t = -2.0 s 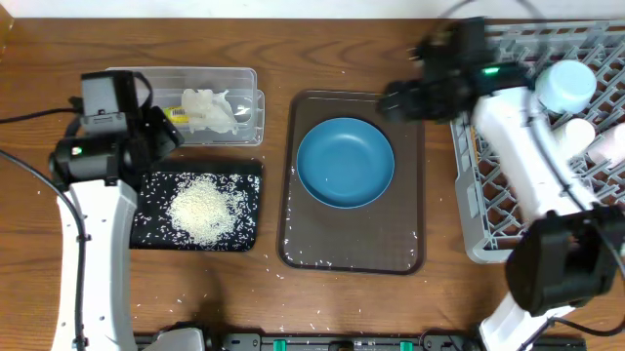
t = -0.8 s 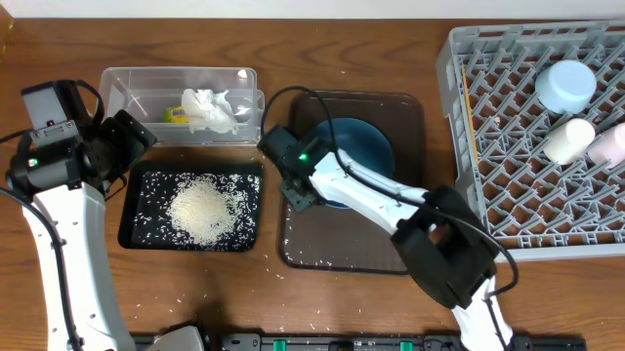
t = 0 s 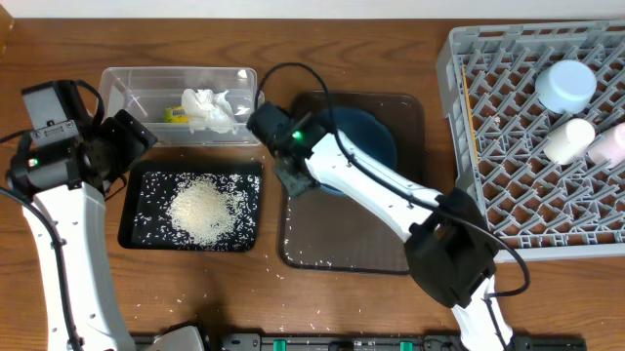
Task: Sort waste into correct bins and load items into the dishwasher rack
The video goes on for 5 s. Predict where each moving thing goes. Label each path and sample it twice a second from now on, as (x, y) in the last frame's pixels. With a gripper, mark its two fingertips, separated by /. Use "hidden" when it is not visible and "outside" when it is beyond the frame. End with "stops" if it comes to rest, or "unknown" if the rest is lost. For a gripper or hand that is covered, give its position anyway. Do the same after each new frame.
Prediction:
blue plate: (349, 151) (422, 73) (475, 55) (485, 29) (467, 27) (470, 33) (474, 38) (498, 45) (522, 53) (533, 56) (533, 56)
right gripper: (304, 183)/(312, 175) (371, 101)/(379, 94) (444, 51)/(452, 43) (473, 18)/(481, 10) (460, 12)/(467, 4) (461, 16)/(469, 9) (466, 22)/(473, 16) (489, 39)/(494, 30) (511, 55)/(516, 45) (544, 53)/(542, 42) (567, 45)/(559, 33)

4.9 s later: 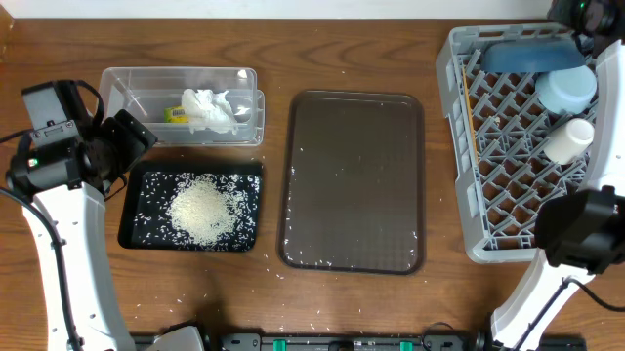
blue plate: (533, 56) (531, 58) (527, 64) (525, 68) (526, 67) (527, 66) (527, 66) (517, 64) (511, 60) stops
right gripper: (574, 43)/(566, 31) (539, 51)/(531, 39) (523, 63)/(509, 51) (512, 72)/(491, 59) (534, 65)/(514, 49) (572, 51)/(561, 35) (588, 64)/(578, 51) (576, 70)/(567, 57) (570, 75)/(561, 63) (588, 62)/(581, 52) (492, 60)/(487, 45)

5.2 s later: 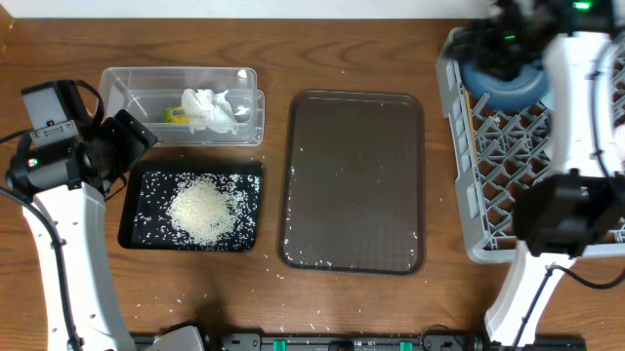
right gripper: (453, 59)/(449, 43) (386, 103)/(387, 70) (397, 146)/(391, 112) (413, 180)/(410, 144) (403, 189)/(401, 154) (398, 188)/(396, 154) (391, 207)/(388, 175) (397, 206)/(433, 189) (405, 215)/(455, 203) (423, 214)/(475, 202) (445, 202)/(503, 200)

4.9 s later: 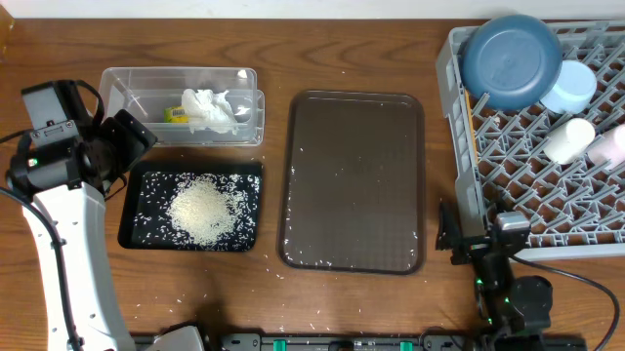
left gripper: (119, 119)/(148, 146) (119, 119)/(148, 146) (119, 119)/(148, 146) (119, 119)/(148, 146) (131, 137)/(161, 165) (160, 167)/(192, 194) (181, 209)/(218, 236) (179, 210)/(222, 224) (179, 208)/(226, 211) (180, 204)/(226, 199) (180, 200)/(225, 195)
right gripper: (442, 203)/(500, 201) (456, 200)/(514, 198) stops

